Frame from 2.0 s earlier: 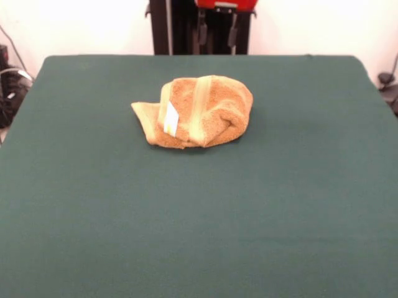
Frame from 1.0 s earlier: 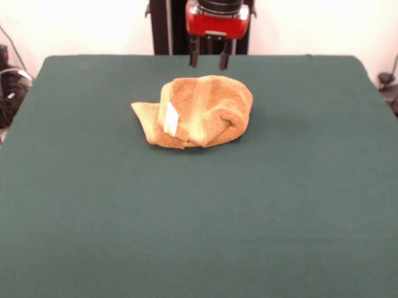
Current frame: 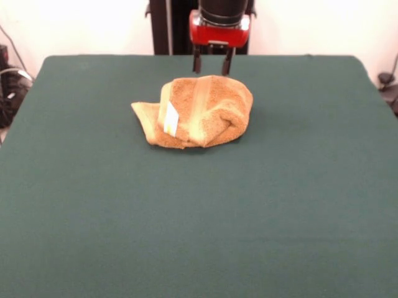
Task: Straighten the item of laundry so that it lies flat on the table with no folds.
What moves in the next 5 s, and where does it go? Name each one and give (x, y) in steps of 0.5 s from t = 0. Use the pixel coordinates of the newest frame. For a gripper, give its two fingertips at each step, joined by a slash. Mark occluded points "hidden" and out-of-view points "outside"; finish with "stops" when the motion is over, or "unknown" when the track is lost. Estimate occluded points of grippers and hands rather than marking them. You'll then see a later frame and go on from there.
gripper: (224, 73)/(203, 71) (228, 75)/(207, 74) (228, 71)/(206, 70) (223, 69)/(201, 67) (212, 69)/(189, 66) (209, 69)/(187, 67) (206, 71)/(183, 69) (193, 75)/(170, 72) (190, 77)/(167, 74) (189, 78)/(166, 75) (189, 84)/(166, 81)

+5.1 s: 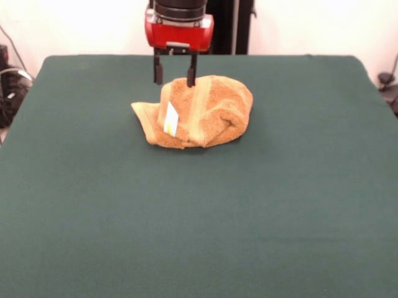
gripper: (189, 85)/(166, 83) (191, 92)/(169, 90) (195, 96)/(173, 95) (194, 93)/(171, 92) (189, 87)/(167, 86) (188, 87)/(165, 86) (186, 88)/(163, 86) (182, 91)/(159, 89) (182, 100)/(159, 98) (183, 107)/(161, 106) (182, 111)/(160, 111)

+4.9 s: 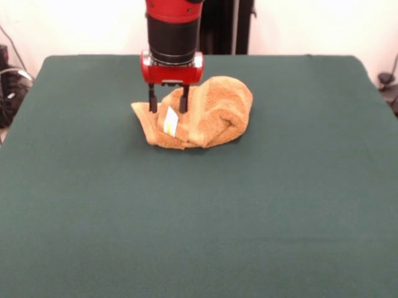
gripper: (182, 111)/(160, 110) (183, 111)/(161, 111) (183, 113)/(162, 113) (184, 116)/(162, 116) (178, 118)/(170, 118) (175, 118)/(175, 118) (176, 118)/(176, 118) (179, 117)/(179, 117) (183, 116)/(183, 116) (194, 113)/(194, 113) (210, 111)/(210, 111)

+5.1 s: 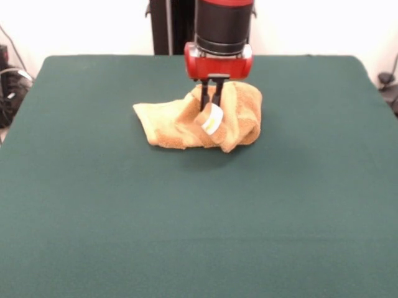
orange towel: (203, 118) (205, 118) (207, 117) (208, 117) (209, 117) (210, 117) (213, 118) (215, 118) stops
gripper: (212, 111)/(212, 111) (221, 107)/(221, 107) (232, 105)/(232, 105) (233, 103)/(233, 103) (236, 103)/(236, 103) (240, 103)/(240, 103) (250, 103)/(250, 103) (261, 102)/(261, 102) stops

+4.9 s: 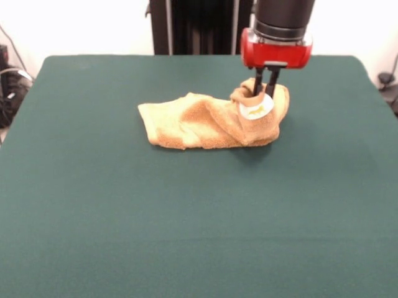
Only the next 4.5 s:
gripper: (264, 102)/(264, 102) (264, 102)/(264, 102) (268, 102)/(268, 102) (284, 101)/(284, 101) (291, 97)/(291, 97) (290, 89)/(290, 89) (276, 84)/(276, 84) (248, 89)/(248, 89) (229, 95)/(229, 95) (227, 96)/(227, 96)

